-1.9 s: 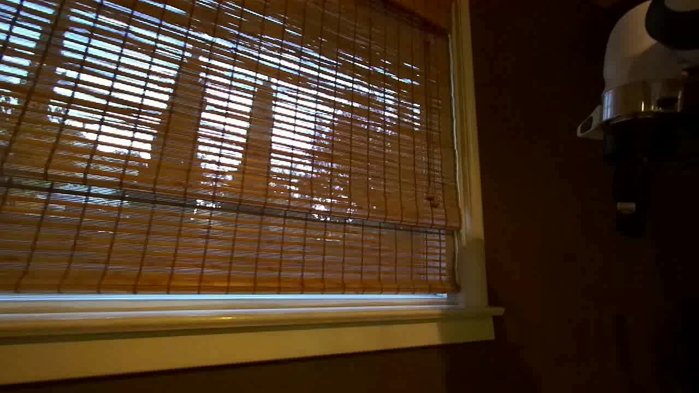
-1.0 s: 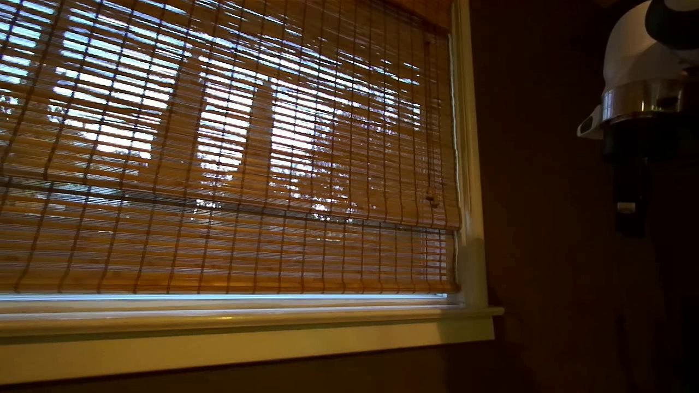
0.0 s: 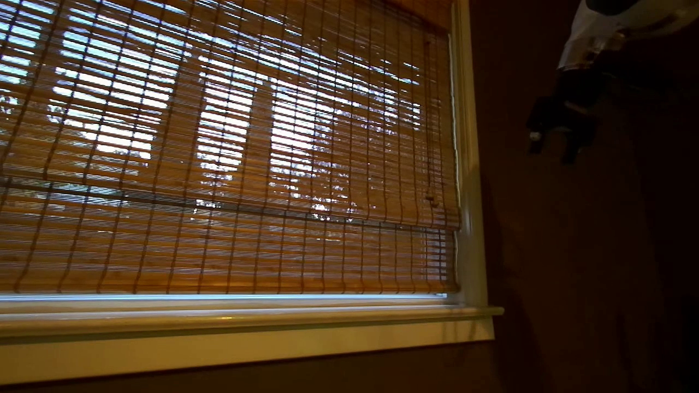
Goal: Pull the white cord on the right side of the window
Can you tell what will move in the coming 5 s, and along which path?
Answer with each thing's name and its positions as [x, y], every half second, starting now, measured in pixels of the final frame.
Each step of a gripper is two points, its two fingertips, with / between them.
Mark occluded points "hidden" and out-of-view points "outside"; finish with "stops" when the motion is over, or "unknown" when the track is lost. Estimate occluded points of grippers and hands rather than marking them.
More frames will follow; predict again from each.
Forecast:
black robot gripper: [533, 153]/[567, 164] [483, 147]/[518, 157] [444, 152]/[477, 162] [437, 173]/[468, 178] [434, 175]/[464, 180] [430, 176]/[459, 180] [430, 180]/[447, 182] [425, 179]/[441, 182] [428, 180]/[439, 182] [432, 181]/[438, 182] [434, 183]/[436, 184]

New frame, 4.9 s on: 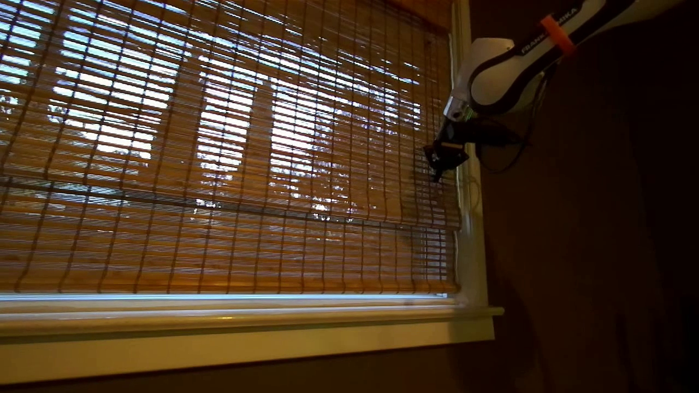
white pull cord: [433, 130] [429, 138] [431, 149] [433, 162] [434, 164] [435, 165] [434, 174] [436, 186] [436, 191] stops
bamboo window blind: [228, 147] [229, 137] [231, 121] [234, 107] [234, 104] [234, 104] [236, 94] [239, 82] [240, 77] stops
black robot gripper: [435, 181]/[437, 182] [428, 195]/[431, 196] [432, 218]/[435, 220] [437, 242]/[440, 243] [437, 244]/[440, 245] [438, 247]/[441, 248] [436, 265]/[439, 266] [440, 291]/[443, 292] [441, 300]/[444, 301] [441, 308]/[444, 309] [441, 310]/[444, 310]

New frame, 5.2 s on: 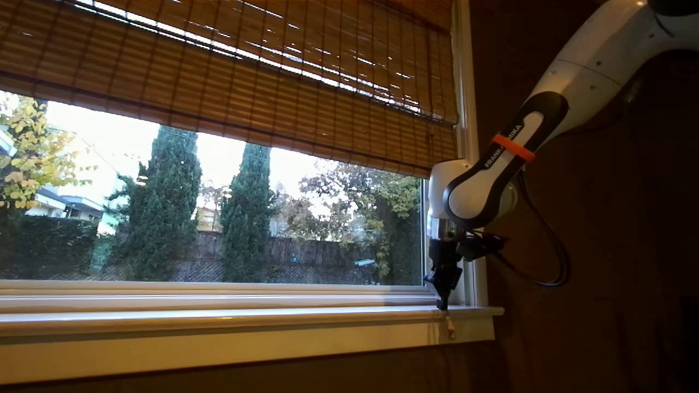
black robot gripper: [441, 310]/[444, 310] [462, 345]/[479, 345] [482, 379]/[513, 379] [507, 392]/[542, 389] [502, 314]/[537, 318] [496, 253]/[531, 257] [495, 255]/[529, 261] [468, 187]/[498, 193] [452, 143]/[477, 153] [446, 125]/[471, 137] [434, 119]/[457, 130]

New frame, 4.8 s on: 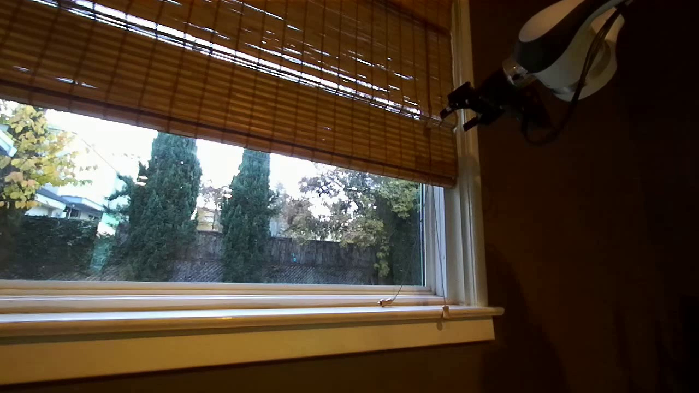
black robot gripper: [440, 117]/[464, 129] [424, 122]/[446, 133] [420, 129]/[437, 137] [417, 137]/[429, 142] [423, 142]/[427, 145] [423, 144]/[426, 146] [423, 143]/[425, 146] [424, 142]/[426, 145] [426, 140]/[428, 142] [435, 136]/[437, 139] [442, 154]/[444, 156]

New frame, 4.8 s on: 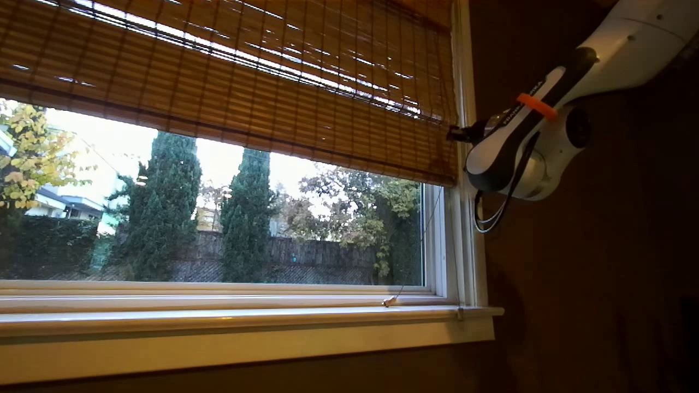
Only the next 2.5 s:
black robot gripper: [446, 135]/[448, 138] [437, 183]/[439, 185] [436, 221]/[438, 223] [458, 233]/[461, 235] [484, 238]/[489, 241] [522, 228]/[527, 230]

